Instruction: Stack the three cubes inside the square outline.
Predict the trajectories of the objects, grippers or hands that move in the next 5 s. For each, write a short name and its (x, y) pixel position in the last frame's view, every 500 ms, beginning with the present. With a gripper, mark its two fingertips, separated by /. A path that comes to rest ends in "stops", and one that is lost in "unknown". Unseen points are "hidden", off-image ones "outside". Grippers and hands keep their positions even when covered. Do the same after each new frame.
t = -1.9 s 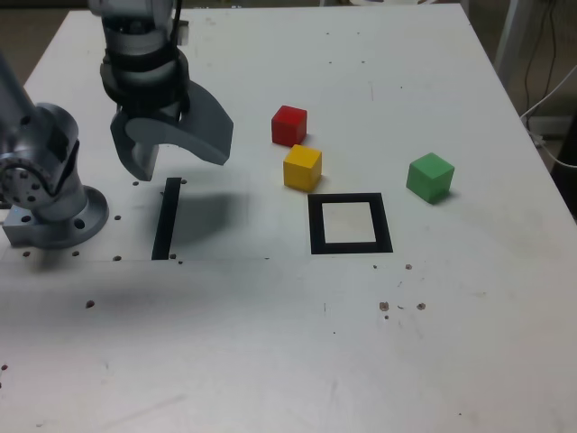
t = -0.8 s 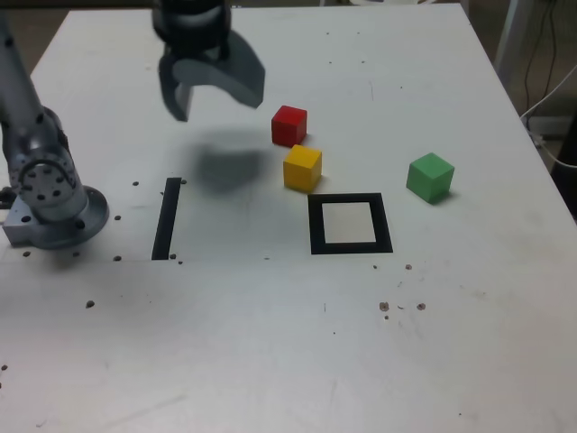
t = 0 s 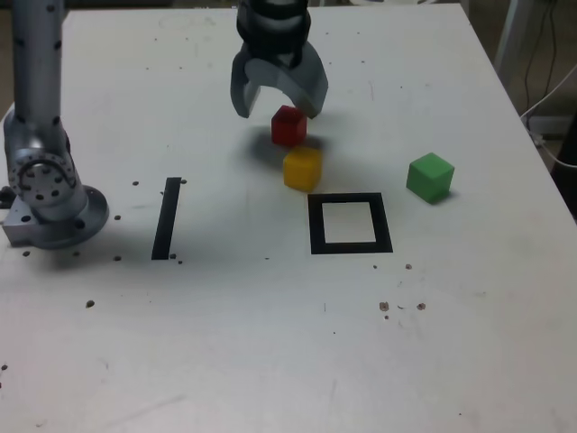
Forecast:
red cube: (289, 126) (289, 126) (289, 126) (285, 123) (292, 123) (312, 170) (336, 203) (352, 213) (345, 214) stops
gripper: (314, 127)/(255, 108) (309, 143)/(263, 123) (298, 135)/(272, 124) (294, 131)/(275, 123) (299, 108)/(287, 104) (311, 151)/(296, 148) (342, 204)/(326, 203) (355, 213)/(338, 211) (367, 216)/(328, 211) (388, 216)/(314, 204) (387, 171)/(307, 163)

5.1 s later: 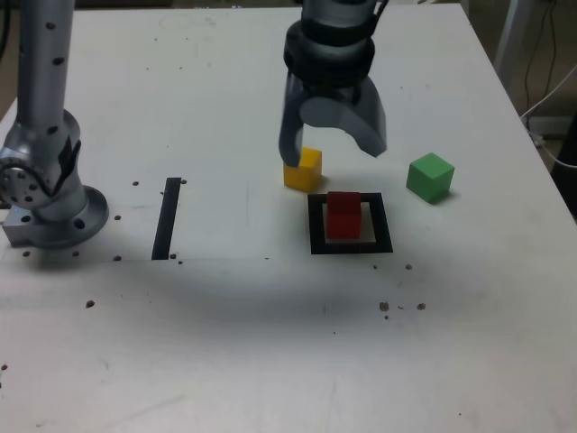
yellow cube: (303, 168) (303, 168) (303, 168) (298, 169) (296, 168) (305, 159) (321, 164) (335, 183) (341, 184) (339, 189) (339, 192)
gripper: (378, 164)/(299, 153) (326, 161)/(259, 133) (327, 178)/(271, 156) (307, 181)/(277, 167) (298, 176)/(285, 169) (305, 152)/(295, 148) (320, 174)/(308, 172) (336, 192)/(324, 190) (340, 192)/(324, 189) (379, 206)/(321, 194) (395, 205)/(316, 189)

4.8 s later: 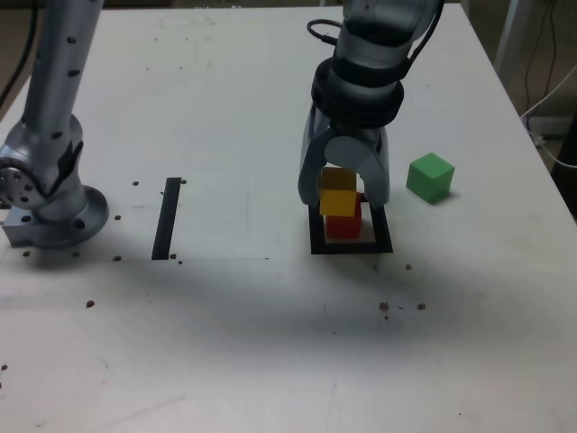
green cube: (430, 178) (430, 178) (430, 178) (430, 178) (430, 178) (437, 180) (444, 183) (442, 180) (409, 155) (339, 105) (339, 123)
gripper: (395, 207)/(317, 191) (392, 191)/(311, 176) (404, 141)/(322, 115) (438, 145)/(370, 103) (472, 191)/(411, 151) (461, 205)/(418, 176) (448, 192)/(440, 187) (439, 187)/(439, 187) (417, 141)/(417, 141) (330, 113)/(330, 113) (319, 132)/(319, 132)

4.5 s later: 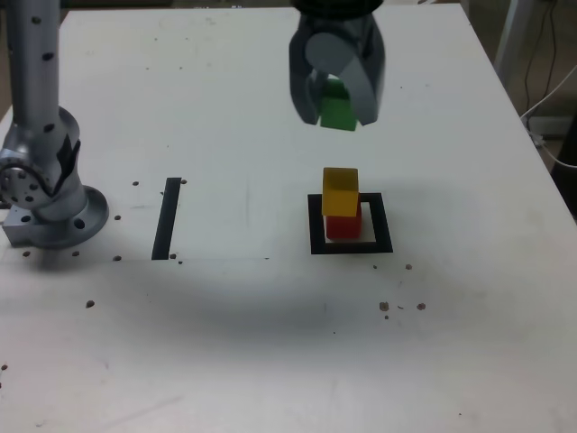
green cube: (339, 105) (339, 123) (339, 141) (339, 155) (340, 156) (341, 156) (342, 164) stops
gripper: (330, 113)/(330, 113) (319, 132)/(319, 132) (324, 155)/(324, 155) (330, 165)/(328, 165) (347, 164)/(330, 165) (377, 168)/(330, 169) (402, 167)/(315, 167) (394, 161)/(305, 160) (359, 122)/(264, 126) (260, 137)/(172, 139) (205, 183)/(124, 177)

